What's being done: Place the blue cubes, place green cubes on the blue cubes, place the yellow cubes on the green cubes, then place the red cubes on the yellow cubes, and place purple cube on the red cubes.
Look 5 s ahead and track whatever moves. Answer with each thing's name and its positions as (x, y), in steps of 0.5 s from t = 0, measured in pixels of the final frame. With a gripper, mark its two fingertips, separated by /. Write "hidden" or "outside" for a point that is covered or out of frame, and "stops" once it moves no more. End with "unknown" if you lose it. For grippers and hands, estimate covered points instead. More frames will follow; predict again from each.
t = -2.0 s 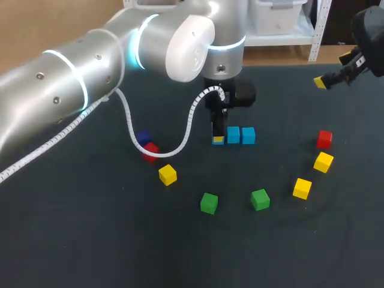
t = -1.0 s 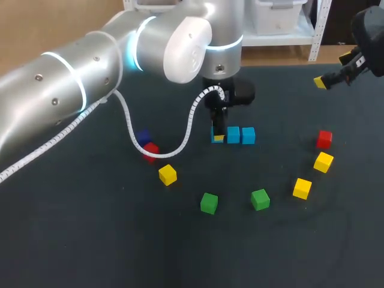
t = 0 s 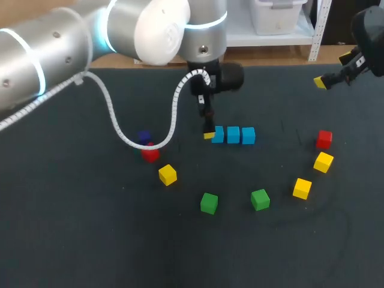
green cube: (209, 203) (209, 203) (209, 203) (209, 203) (209, 203) (207, 197) (207, 170) (215, 146) (228, 134) (227, 131) (225, 128)
robot's left gripper: (205, 112)/(209, 135) (200, 129)/(201, 157) (201, 159)/(199, 192) (209, 179)/(205, 213) (212, 184)/(206, 217) (211, 188)/(208, 207) (208, 159)/(209, 170) (218, 132)/(219, 142) (228, 126)/(228, 136) (227, 118)/(228, 128) (227, 118)/(227, 127)

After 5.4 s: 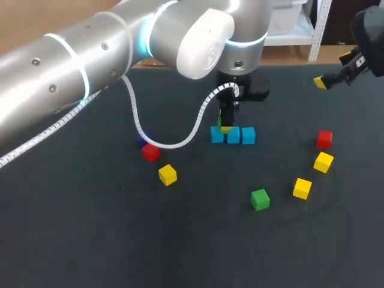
robot's left gripper: (225, 118)/(225, 127) (225, 118)/(226, 127) (225, 118)/(226, 127) (222, 106)/(226, 131) (204, 89)/(214, 113) (175, 80)/(191, 103) (137, 75)/(160, 96) (102, 69)/(130, 85) (98, 65)/(127, 80) stops
robot's right gripper: (319, 83)/(342, 63) (319, 83)/(342, 63) (319, 83)/(342, 63) (319, 83)/(342, 63) (319, 83)/(342, 63) (319, 83)/(342, 63) (319, 83)/(342, 63) (319, 83)/(342, 63) (319, 83)/(342, 63) (319, 83)/(342, 63) (306, 99)/(324, 74)

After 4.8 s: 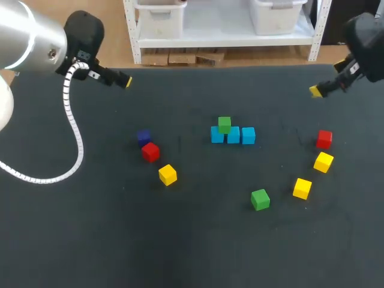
green cube: (260, 200) (260, 200) (260, 200) (260, 200) (260, 198) (261, 187) (261, 176) (257, 150) (247, 133) (246, 129) (243, 127)
robot's right gripper: (315, 91)/(337, 70) (299, 119)/(307, 88) (273, 172)/(268, 136) (276, 206)/(262, 172) (270, 214)/(253, 183) (263, 204)/(256, 191) (264, 185)/(261, 174) (263, 152)/(261, 142) (250, 140)/(248, 130) (248, 135)/(247, 127) (246, 133)/(245, 124)

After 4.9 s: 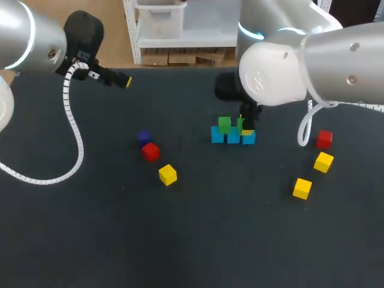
robot's right gripper: (246, 133)/(245, 125) (244, 133)/(243, 125) (245, 132)/(243, 123) (246, 132)/(244, 123) (247, 140)/(243, 117) (246, 132)/(244, 124) (247, 133)/(246, 124) (246, 134)/(245, 126) (247, 138)/(244, 122) (246, 141)/(243, 117) (245, 134)/(243, 122)

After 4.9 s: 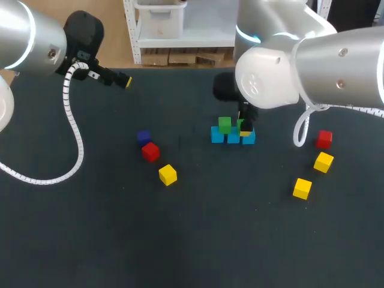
yellow cube: (302, 189) (302, 189) (302, 189) (302, 189) (302, 189) (302, 189) (302, 189) (302, 189) (296, 181) (290, 132) (264, 113)
robot's right gripper: (245, 135)/(243, 121) (244, 134)/(243, 122) (246, 134)/(244, 113) (260, 133)/(260, 108) (278, 147)/(279, 121) (289, 182)/(290, 154) (304, 198)/(307, 169) (306, 199)/(306, 181) (299, 184)/(299, 174) (294, 135)/(292, 124) (270, 115)/(268, 105)

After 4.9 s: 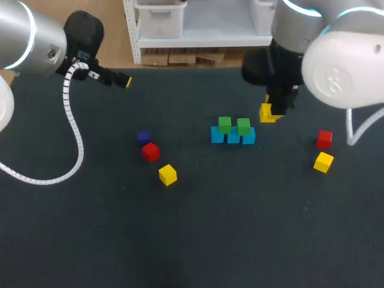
yellow cube: (268, 113) (248, 112) (238, 117) stops
robot's right gripper: (274, 117)/(272, 106) (253, 112)/(251, 102) (241, 121)/(238, 112) (240, 120)/(238, 112) (240, 119)/(238, 111) (238, 119)/(236, 111) (238, 118)/(237, 110) (239, 119)/(238, 110) (240, 123)/(238, 107) (240, 128)/(236, 104) (239, 120)/(237, 112)

